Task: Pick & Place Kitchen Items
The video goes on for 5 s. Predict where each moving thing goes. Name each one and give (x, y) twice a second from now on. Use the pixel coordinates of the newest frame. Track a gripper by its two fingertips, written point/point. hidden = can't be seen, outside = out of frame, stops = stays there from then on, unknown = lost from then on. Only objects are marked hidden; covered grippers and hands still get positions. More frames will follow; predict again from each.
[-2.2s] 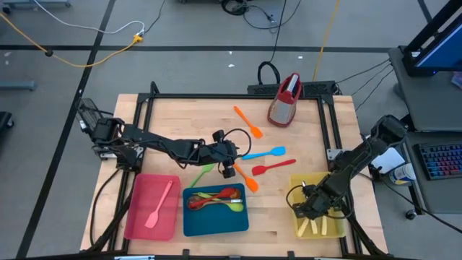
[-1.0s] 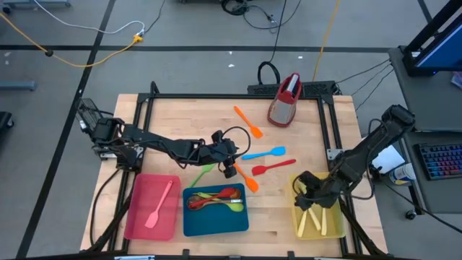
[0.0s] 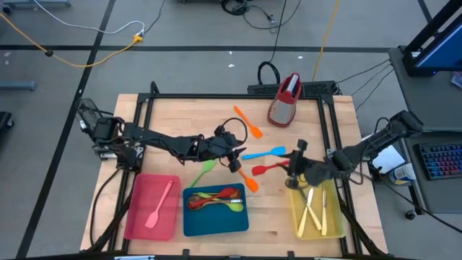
orange spatula: (243, 175) (243, 175) (243, 175) (243, 175) (243, 175) (243, 175) (244, 174) (247, 173) (250, 168) (255, 161) (258, 155)
robot's left gripper: (244, 141)/(247, 147) (242, 124)/(243, 130) (236, 115)/(236, 120) (233, 132)/(232, 138) (238, 160)/(234, 165) (238, 165)/(235, 169) (235, 166)/(231, 169) (235, 165)/(234, 167) (240, 161)/(239, 162) (247, 152)/(246, 153) (249, 150)/(248, 152)
robot's right gripper: (277, 163)/(279, 156) (274, 152)/(276, 146) (266, 152)/(268, 146) (271, 153)/(272, 144) (269, 150)/(271, 141) (268, 152)/(269, 143) (268, 151)/(269, 143) (266, 149)/(267, 140) (262, 151)/(263, 143) (260, 163)/(261, 156) (263, 159)/(264, 154)

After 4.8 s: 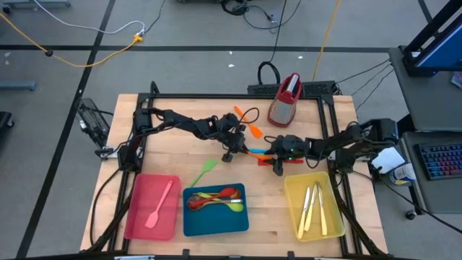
orange spatula: (257, 156) (258, 154) (259, 152) (258, 153) (251, 153) (244, 154) (223, 161) (182, 176) (164, 199) (155, 213) (161, 212)
robot's left gripper: (248, 151)/(247, 152) (250, 147)/(249, 149) (252, 148)/(252, 150) (256, 147)/(254, 154) (258, 154)/(257, 159) (254, 154)/(254, 156) (222, 160)/(222, 160) (181, 179)/(181, 180) (155, 204)/(156, 204) (159, 210)/(160, 210) (158, 213)/(160, 214)

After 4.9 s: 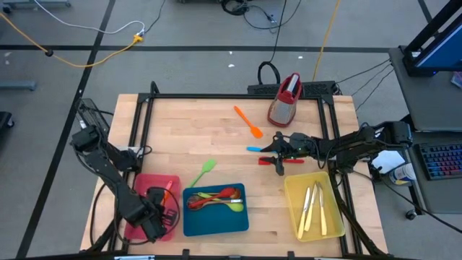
green spatula: (202, 173) (202, 173) (202, 173) (202, 173) (202, 173) (202, 173) (202, 173) (202, 173) (202, 173) (202, 173) (209, 162)
robot's left gripper: (158, 212)/(159, 213) (158, 213)/(160, 214) (159, 210)/(164, 214) (166, 188)/(171, 193) (183, 146)/(187, 151) (183, 137)/(187, 142) (185, 139)/(188, 145) (199, 159)/(204, 168) (199, 172)/(204, 179) (205, 169)/(206, 169) (217, 147)/(218, 148)

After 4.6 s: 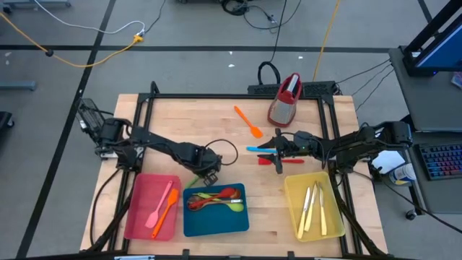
green spatula: (202, 173) (211, 159) (220, 146) (220, 145) (220, 145) (221, 146) (222, 147) (225, 154) (227, 157) stops
robot's left gripper: (206, 166)/(207, 168) (219, 143)/(220, 144) (222, 142)/(222, 142) (221, 142)/(222, 144) (219, 144)/(223, 150) (213, 154)/(215, 157) (219, 155)/(219, 156) (225, 160)/(225, 161) stops
robot's right gripper: (257, 154)/(257, 148) (257, 153)/(257, 146) (245, 148)/(246, 141) (235, 147)/(236, 141) (235, 140)/(237, 133) (232, 137)/(234, 131) (235, 144)/(236, 137) (238, 148)/(238, 141) (238, 152)/(237, 146) (240, 158)/(238, 152) (241, 156)/(239, 149)

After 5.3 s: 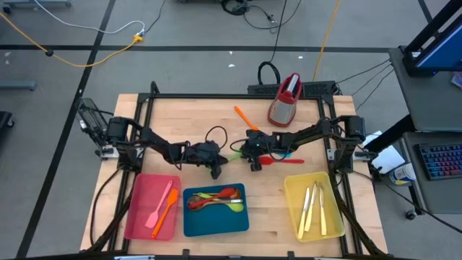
green spatula: (227, 160) (228, 159) (229, 159) (229, 159) (229, 158) (229, 157) (229, 157) (230, 156) (232, 155) stops
robot's left gripper: (228, 161)/(228, 162) (229, 162)/(230, 164) (226, 162)/(228, 167) (222, 161)/(223, 163) (223, 148)/(223, 148) (220, 160)/(223, 166) (218, 164)/(219, 165) (222, 160)/(223, 162) (226, 156)/(227, 158) (229, 155)/(231, 157) (230, 155)/(231, 158)

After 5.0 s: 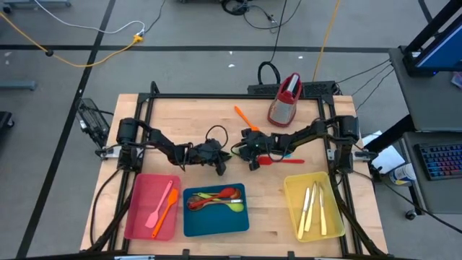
green spatula: (235, 154) (236, 155) (236, 155) (236, 155) (236, 155) (237, 154) (239, 150) (233, 145) (206, 155) (177, 179) (161, 190)
robot's left gripper: (230, 155)/(231, 158) (233, 157)/(234, 159) (233, 156)/(234, 159) (237, 155)/(238, 159) (234, 156)/(234, 157) (234, 155)/(234, 156) (234, 154)/(234, 155) (224, 153)/(224, 153) (199, 164)/(200, 165) (169, 187)/(169, 188) (147, 209)/(148, 209)
robot's right gripper: (238, 152)/(237, 146) (238, 151)/(238, 148) (237, 153)/(237, 153) (237, 155)/(237, 154) (237, 155)/(237, 154) (237, 155)/(237, 153) (240, 153)/(239, 147) (246, 149)/(246, 144) stops

